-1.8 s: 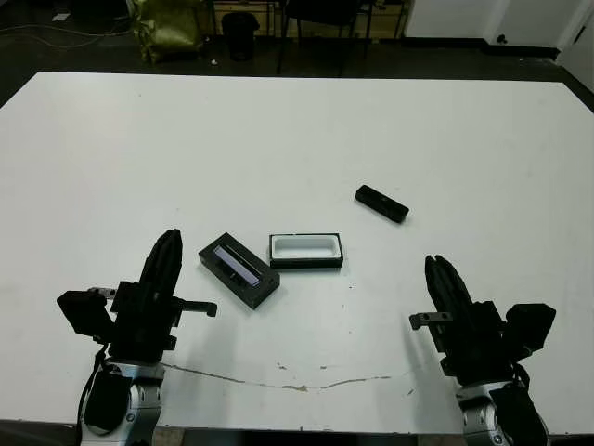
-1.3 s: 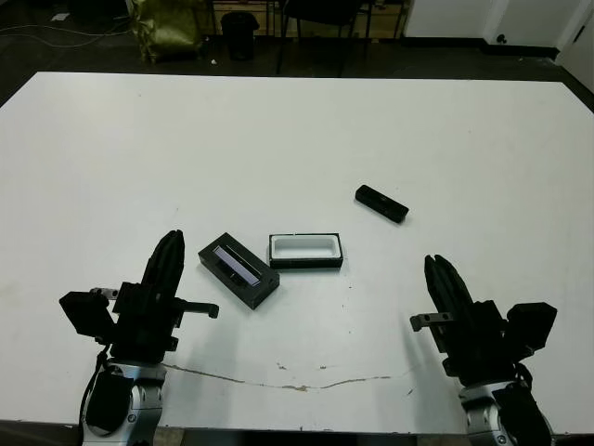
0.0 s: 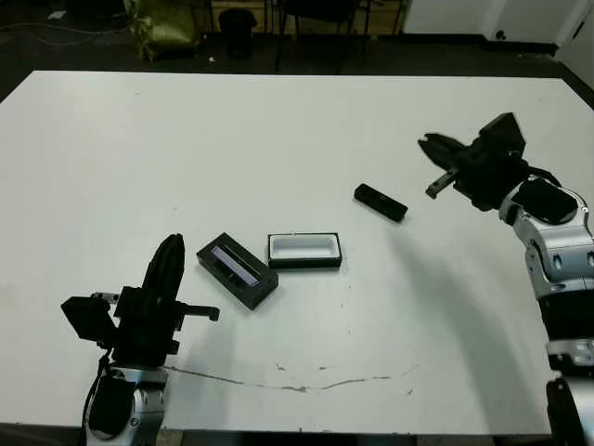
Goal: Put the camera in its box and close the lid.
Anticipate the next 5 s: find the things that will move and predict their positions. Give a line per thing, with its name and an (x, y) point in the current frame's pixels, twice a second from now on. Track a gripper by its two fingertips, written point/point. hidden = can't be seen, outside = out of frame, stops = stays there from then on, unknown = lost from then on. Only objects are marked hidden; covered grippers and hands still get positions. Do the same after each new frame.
right gripper: (418, 140)/(425, 134) (404, 165)/(412, 154) (394, 192)/(414, 160) (386, 214)/(416, 167) (381, 219)/(412, 177) (371, 229)/(400, 186) (368, 229)/(399, 188) (367, 227)/(397, 189) (366, 225)/(395, 191) (374, 214)/(387, 199) (373, 216)/(386, 198)

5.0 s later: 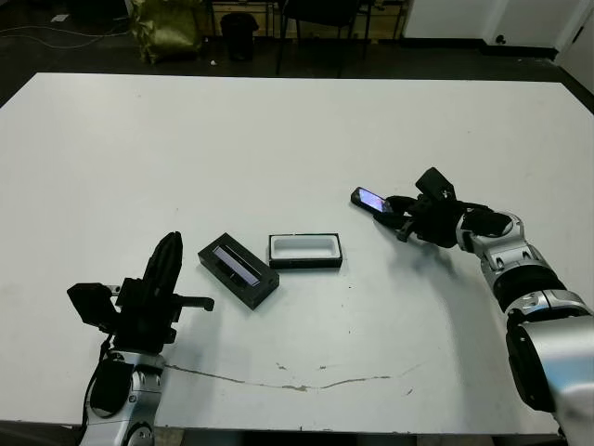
small black camera: (377, 205) (359, 188) (308, 196) (309, 223) (312, 223) (314, 224) (315, 231) (312, 235) (309, 239) (306, 244) (305, 245)
right gripper: (373, 216)/(386, 198) (359, 200)/(370, 181) (314, 211)/(318, 186) (313, 236)/(317, 210) (317, 235)/(318, 211) (321, 234)/(319, 212) (322, 242)/(319, 219) (319, 245)/(316, 223) (316, 249)/(313, 226) (314, 253)/(311, 231) (311, 254)/(308, 232)

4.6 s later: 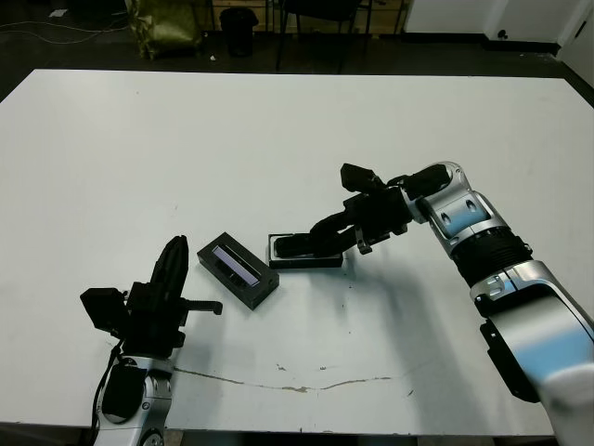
left gripper: (177, 236)/(186, 236) (178, 238)/(186, 238) (179, 239)/(187, 239) (180, 240)/(188, 240) (181, 241)/(188, 241) (181, 242)/(188, 242) (181, 240)/(188, 240) (180, 237)/(188, 237) (174, 230)/(182, 231) (192, 180)/(198, 184) (232, 130)/(235, 139)
right gripper: (314, 254)/(310, 231) (311, 254)/(308, 232) (309, 255)/(306, 232) (307, 256)/(304, 233) (305, 260)/(297, 235) (306, 277)/(294, 232) (323, 262)/(321, 211) (348, 221)/(365, 183) (375, 199)/(399, 177) (386, 227)/(396, 218) (385, 236)/(393, 229)

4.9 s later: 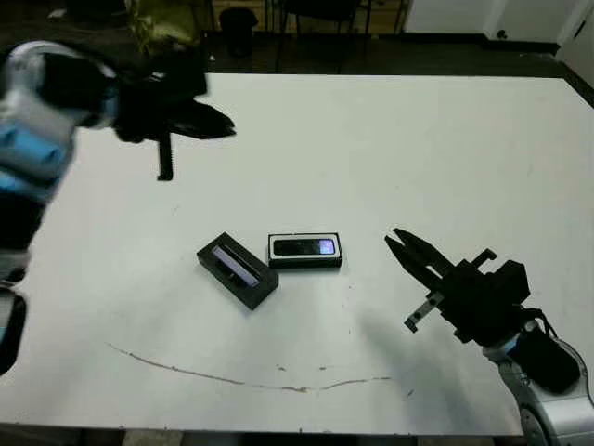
black box lid: (239, 270) (239, 270) (239, 270) (239, 270) (239, 270) (238, 271) (236, 273) (230, 276) (219, 279) (214, 282) (208, 284)
left gripper: (233, 125)/(236, 134) (230, 152)/(230, 160) (228, 179)/(225, 185) (226, 206)/(220, 211) (227, 217)/(222, 222) (228, 230)/(222, 234) (227, 239)/(221, 243) (223, 244)/(217, 247) (216, 250)/(210, 252) (211, 252)/(205, 255) (204, 255)/(198, 258)

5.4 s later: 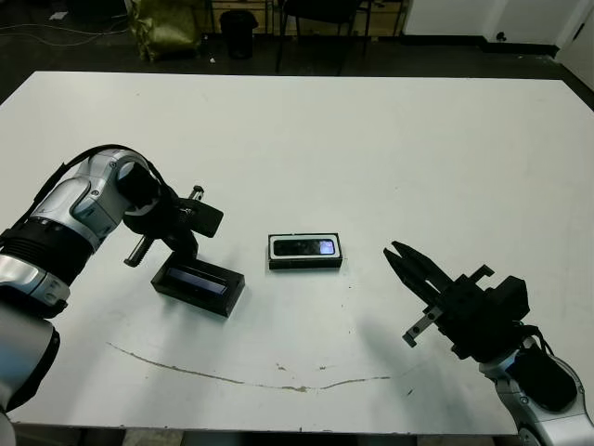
left gripper: (194, 257)/(187, 259) (187, 257)/(181, 260) (185, 231)/(183, 237) (178, 192)/(179, 210) (176, 168)/(175, 205) (191, 211)/(168, 290) (194, 227)/(160, 296) (194, 236)/(158, 301) (195, 242)/(159, 303) (198, 241)/(167, 301) (201, 247)/(168, 307)
right gripper: (383, 248)/(392, 242) (383, 249)/(392, 242) (382, 252)/(391, 244) (381, 254)/(390, 247) (381, 257)/(389, 250) (382, 259)/(390, 253) (381, 263)/(389, 257) stops

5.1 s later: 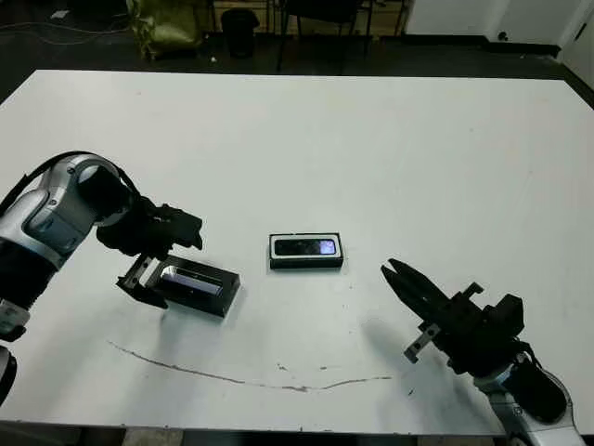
black box lid: (192, 285) (192, 285) (192, 285) (192, 284) (192, 283) (206, 245) (238, 205) (266, 203) (278, 210) (286, 216) (292, 220)
left gripper: (201, 249)/(168, 308) (202, 253)/(169, 311) (201, 260)/(169, 319) (196, 261)/(172, 313) (191, 262)/(175, 306) (200, 227)/(194, 270) (226, 189)/(230, 234) (252, 186)/(258, 231) (262, 193)/(267, 235) (268, 200)/(271, 239) (275, 204)/(278, 242)

